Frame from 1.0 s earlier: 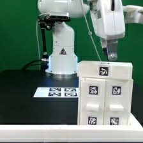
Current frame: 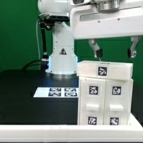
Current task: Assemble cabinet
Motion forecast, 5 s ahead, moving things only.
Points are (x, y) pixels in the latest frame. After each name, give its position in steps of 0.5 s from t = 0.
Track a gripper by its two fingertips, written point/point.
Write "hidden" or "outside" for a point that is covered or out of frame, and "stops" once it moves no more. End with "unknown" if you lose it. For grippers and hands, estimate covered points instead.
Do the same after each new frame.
gripper: (102, 57)/(129, 57) (103, 57)/(131, 54) (103, 58)/(125, 55) (104, 63)/(115, 59) (100, 69)/(111, 64) (98, 69)/(111, 65) (92, 67)/(114, 66) (91, 67)/(116, 67) (94, 67)/(114, 67) (99, 66)/(111, 67) (106, 66)/(107, 68)

